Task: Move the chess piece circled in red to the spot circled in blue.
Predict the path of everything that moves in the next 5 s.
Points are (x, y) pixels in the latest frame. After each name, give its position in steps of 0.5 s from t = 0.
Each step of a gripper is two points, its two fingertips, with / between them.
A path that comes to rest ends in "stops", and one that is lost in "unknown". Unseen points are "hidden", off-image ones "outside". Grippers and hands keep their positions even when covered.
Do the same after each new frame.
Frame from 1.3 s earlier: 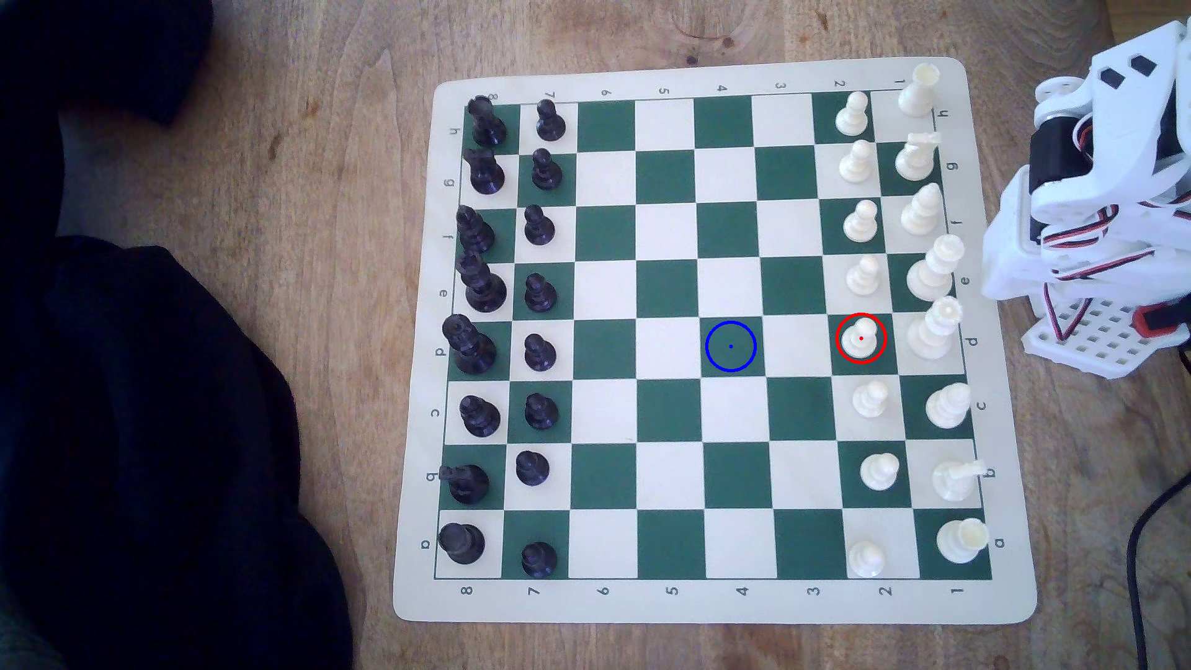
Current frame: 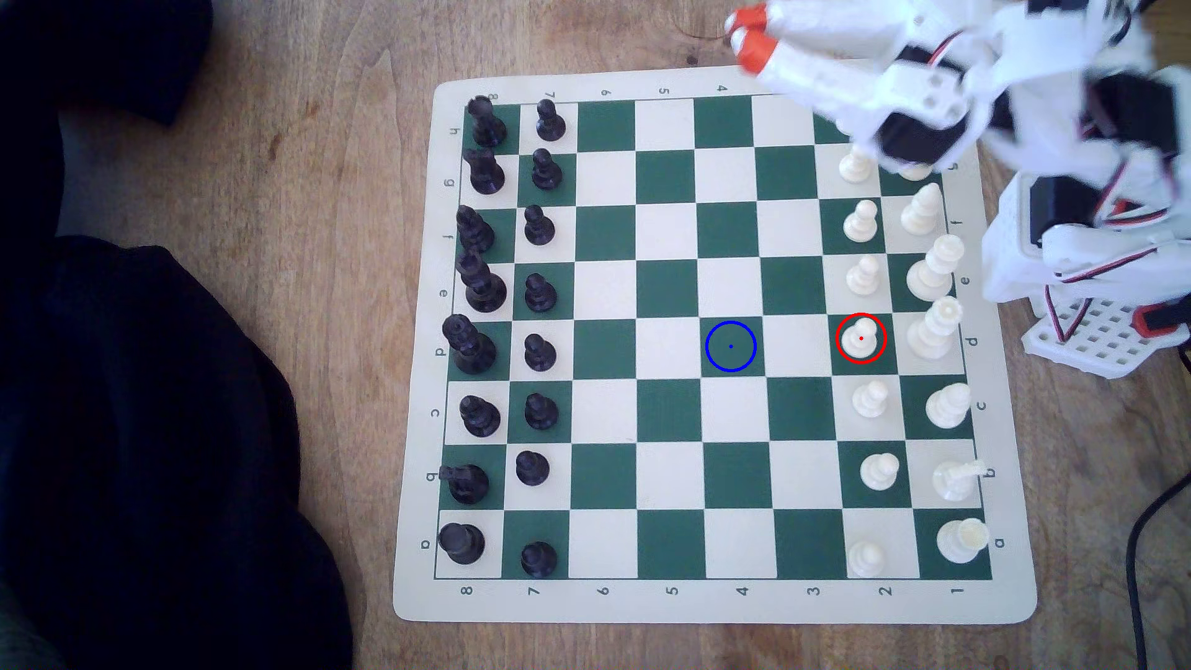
gripper: (741, 52)/(741, 51) (811, 129)/(811, 129) (873, 254)/(870, 232) (866, 298)/(863, 261) (863, 326)/(858, 296) (864, 341)/(858, 312) (862, 347)/(855, 320) (854, 351)/(849, 328) (866, 348)/(864, 336) (877, 322)/(875, 310) (765, 348)/(762, 336)

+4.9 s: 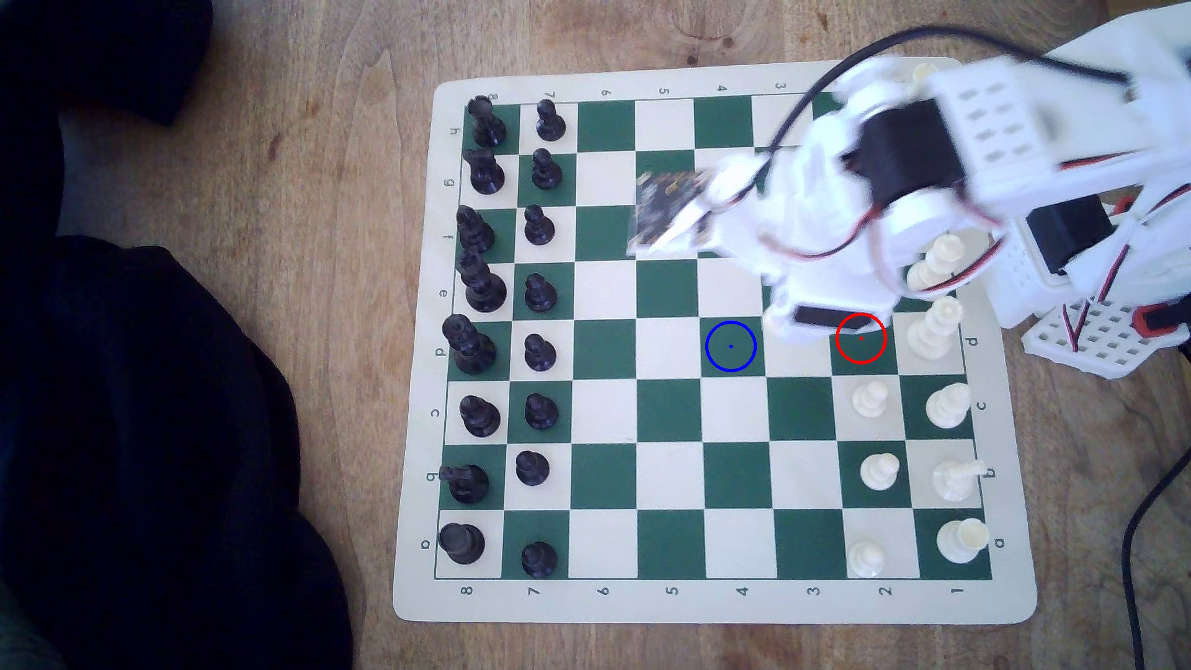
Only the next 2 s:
gripper: (785, 340)/(783, 327) (733, 362)/(732, 351) (726, 365)/(724, 354) (735, 363)/(731, 331) (769, 338)/(763, 272)

